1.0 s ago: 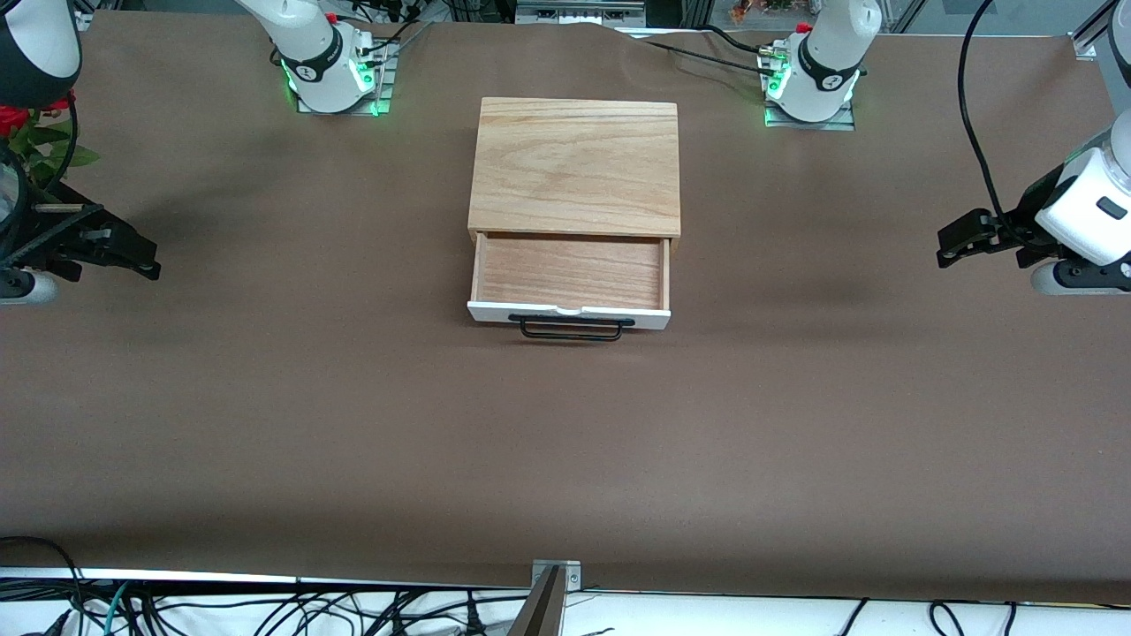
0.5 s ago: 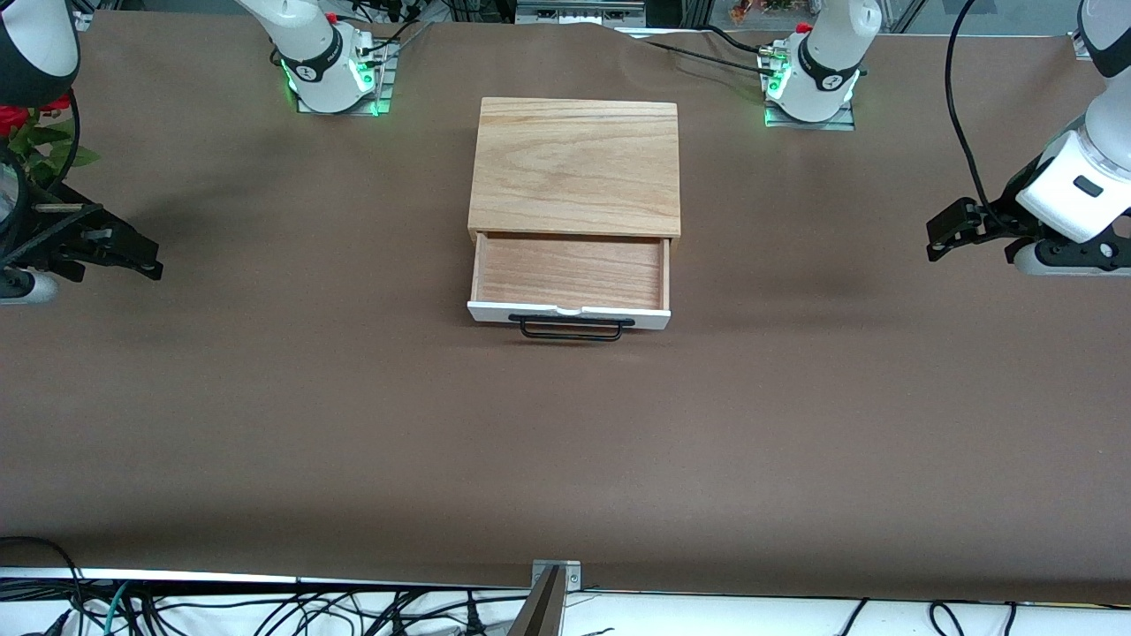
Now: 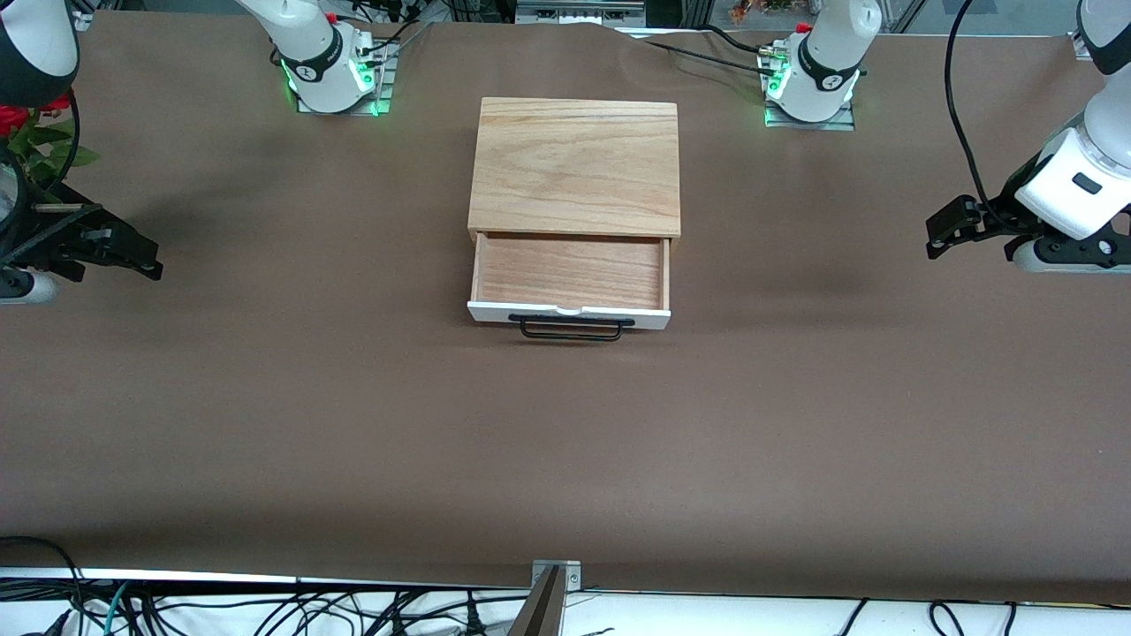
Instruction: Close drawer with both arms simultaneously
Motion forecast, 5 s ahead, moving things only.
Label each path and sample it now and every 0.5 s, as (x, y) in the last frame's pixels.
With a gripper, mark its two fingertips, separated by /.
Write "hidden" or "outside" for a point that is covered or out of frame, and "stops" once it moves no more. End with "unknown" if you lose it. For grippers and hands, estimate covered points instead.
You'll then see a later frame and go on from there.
robot's left gripper: (931, 252)/(1002, 253) (930, 252)/(1002, 252) (931, 251)/(1002, 252) (931, 251)/(1002, 252) (925, 250)/(995, 252) (906, 248)/(975, 251) (817, 270)/(872, 279) (682, 318)/(729, 329) (624, 343)/(666, 349) (606, 331)/(647, 337) (610, 311)/(651, 318)
robot's right gripper: (85, 276)/(157, 275) (86, 276)/(157, 275) (86, 276)/(157, 275) (85, 276)/(157, 275) (121, 285)/(189, 281) (210, 307)/(270, 297) (310, 339)/(364, 325) (410, 348)/(458, 332) (454, 352)/(500, 334) (484, 341)/(528, 323) (494, 333)/(537, 314)

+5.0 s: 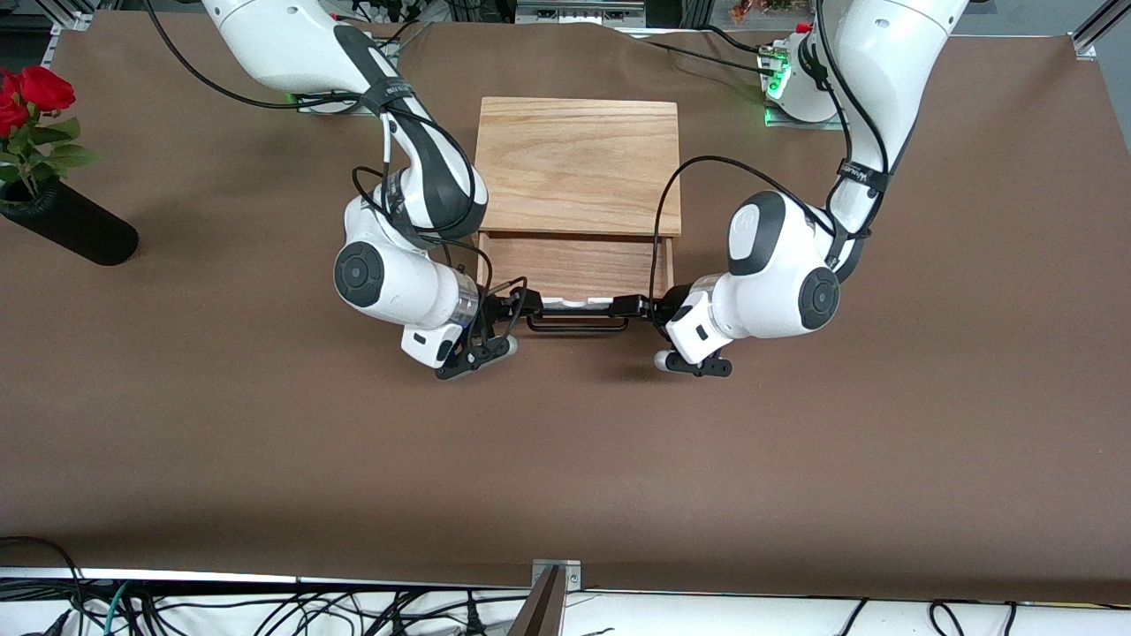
white-fronted wooden drawer: (573, 254) (574, 233) (576, 209) (576, 193) stops
robot's left gripper: (610, 311)/(651, 318) (611, 289)/(652, 298) (616, 262)/(656, 271) (622, 240)/(662, 250) (628, 239)/(668, 249) (680, 271)/(728, 289) (785, 307)/(846, 323) (888, 266)/(961, 275) (902, 241)/(978, 248) (911, 232)/(984, 237) (908, 227)/(981, 232)
robot's right gripper: (494, 332)/(538, 313) (495, 312)/(537, 293) (497, 286)/(538, 265) (496, 266)/(537, 245) (495, 264)/(536, 242) (486, 291)/(528, 269) (412, 345)/(462, 324) (285, 378)/(342, 367) (146, 369)/(219, 363) (55, 301)/(137, 298) (88, 279)/(164, 274)

